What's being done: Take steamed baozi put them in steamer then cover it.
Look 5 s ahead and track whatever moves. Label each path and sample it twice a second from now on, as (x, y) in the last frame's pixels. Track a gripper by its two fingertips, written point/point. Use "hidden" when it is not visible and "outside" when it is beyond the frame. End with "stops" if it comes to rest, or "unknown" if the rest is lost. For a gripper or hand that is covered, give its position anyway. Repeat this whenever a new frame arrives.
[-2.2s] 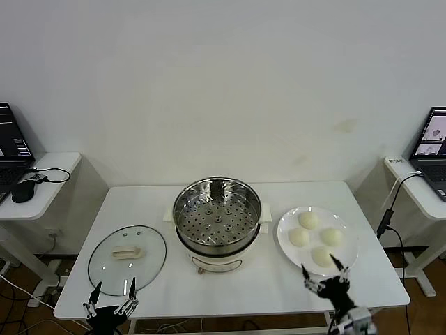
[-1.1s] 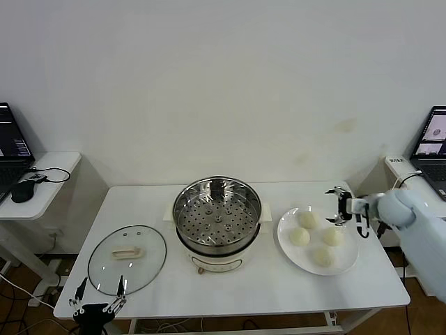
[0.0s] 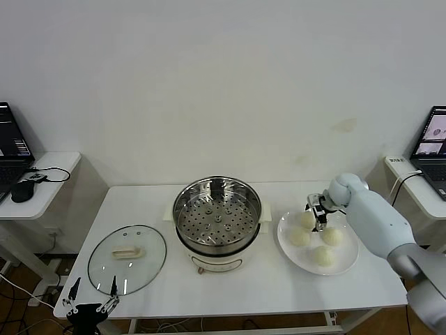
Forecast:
white baozi: (309, 220) (310, 218) (308, 203) (286, 182) (237, 171) (218, 187) (215, 193) (213, 196) stops
robot's left gripper: (79, 278)/(113, 276) (78, 278)/(112, 276) (77, 276)/(111, 274) (79, 269)/(113, 268) (83, 266)/(116, 264) (81, 265)/(114, 263) (81, 264)/(114, 262) (77, 264)/(111, 261) (75, 260)/(109, 258) (72, 258)/(107, 256) (70, 260)/(104, 258)
robot's right gripper: (308, 211)/(313, 231) (310, 212)/(314, 227) (312, 197)/(316, 212) (273, 160)/(278, 177) (223, 170)/(233, 186) (210, 187)/(225, 198) (206, 192)/(223, 202) (210, 178)/(230, 194) (266, 172)/(278, 196) (305, 199)/(313, 224) (306, 223)/(312, 246)

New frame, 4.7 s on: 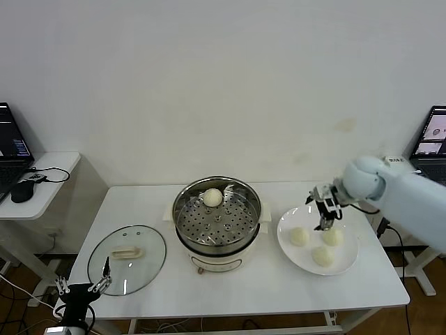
white baozi: (299, 237) (299, 237) (300, 235) (300, 233) (300, 201) (253, 175) (205, 200) (195, 208) (193, 211) stops
robot's left gripper: (72, 259)/(106, 257) (70, 260)/(104, 258) (69, 260)/(103, 258) (67, 260)/(101, 258) (67, 258)/(102, 255) (68, 255)/(103, 253) (65, 253)/(100, 250) (65, 254)/(99, 251) (65, 254)/(100, 251) (71, 254)/(105, 251) (74, 258)/(108, 255)
robot's right gripper: (308, 211)/(315, 235) (302, 225)/(308, 248) (298, 227)/(303, 249) (300, 228)/(303, 244) (297, 187)/(299, 206) (244, 171)/(246, 191) (203, 194)/(204, 213) (194, 202)/(194, 221) (202, 193)/(205, 217) (256, 188)/(266, 212) (312, 212)/(321, 237)

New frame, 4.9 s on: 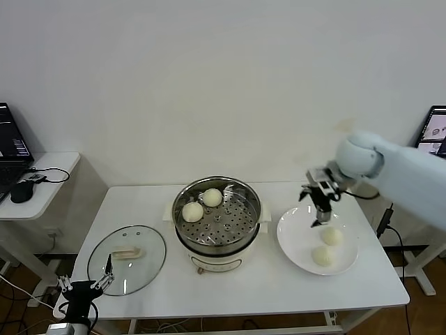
white baozi: (323, 256) (323, 256) (323, 256) (323, 256) (319, 245) (311, 206) (261, 194) (222, 208) (210, 226) (210, 230) (210, 230)
robot's left gripper: (74, 257)/(108, 254) (75, 261)/(109, 258) (72, 261)/(106, 258) (72, 261)/(106, 259) (72, 261)/(106, 258) (73, 258)/(107, 256) (69, 259)/(104, 256) (68, 258)/(102, 254) (68, 259)/(103, 255) (68, 260)/(103, 256) (65, 255)/(99, 252)
robot's right gripper: (305, 206)/(315, 231) (328, 233)/(337, 258) (327, 244)/(334, 268) (323, 249)/(329, 269) (322, 243)/(327, 260) (313, 199)/(317, 217) (256, 176)/(262, 194) (212, 206)/(223, 222) (203, 223)/(218, 236) (200, 220)/(222, 236) (228, 190)/(244, 212)

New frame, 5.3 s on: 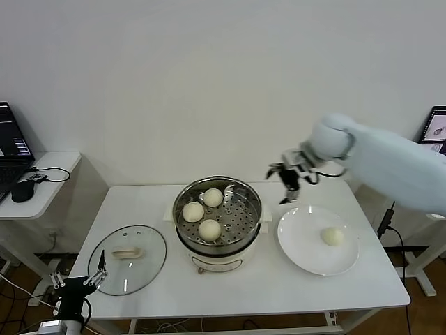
white baozi: (332, 237) (332, 237) (332, 237) (332, 236) (332, 234) (332, 232) (316, 197) (261, 185) (231, 200) (230, 212) (231, 212)
robot's right gripper: (272, 182)/(283, 206) (323, 204)/(329, 228) (331, 220)/(337, 243) (330, 225)/(336, 247) (331, 228)/(336, 247) (332, 226)/(336, 242) (314, 190)/(317, 207) (256, 173)/(258, 192) (230, 197)/(231, 215) (232, 206)/(232, 224) (240, 191)/(239, 215)

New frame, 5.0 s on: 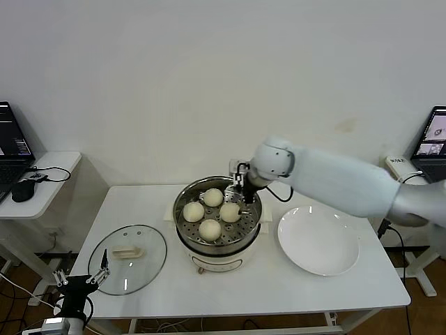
glass lid with cream handle: (128, 260) (128, 260) (128, 260) (128, 260) (128, 260) (128, 260) (128, 260) (127, 260) (125, 260) (112, 251) (106, 228)
robot's left gripper: (69, 251)/(104, 249) (71, 252)/(105, 250) (77, 256)/(111, 254) (75, 246)/(104, 257) (102, 247)/(114, 264) (117, 240)/(124, 257) (121, 230)/(127, 247) (121, 229)/(125, 243) (122, 236)/(123, 239) (112, 228)/(113, 230) (93, 203)/(94, 205)
robot's right gripper: (240, 191)/(239, 215) (252, 172)/(241, 196) (276, 171)/(255, 189) (335, 205)/(307, 211) (360, 234)/(330, 235) (366, 249)/(336, 249) (369, 257)/(339, 256) (367, 260)/(337, 259) (364, 261)/(335, 261) (356, 261)/(327, 262) (345, 262)/(317, 265)

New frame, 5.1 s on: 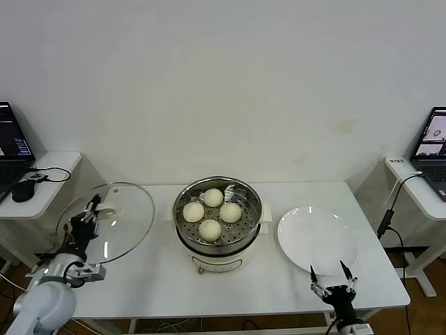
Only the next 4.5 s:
glass lid with cream handle: (105, 223) (152, 214) (187, 208) (206, 207) (217, 208) stops
robot's left gripper: (95, 197)/(96, 199) (143, 187)/(144, 189) (185, 180)/(186, 182) (205, 180)/(205, 182) (213, 181)/(213, 183) (216, 184)/(216, 185) (214, 182)/(215, 187) (206, 181)/(211, 199) (164, 212)/(190, 230) (116, 258)/(148, 259)
robot's right gripper: (343, 262)/(314, 265) (333, 266)/(305, 270) (329, 269)/(301, 274) (328, 271)/(300, 277) (325, 272)/(298, 279) (323, 274)/(296, 280) (322, 274)/(295, 281) (320, 276)/(294, 282) (321, 278)/(294, 285) (322, 280)/(294, 288)

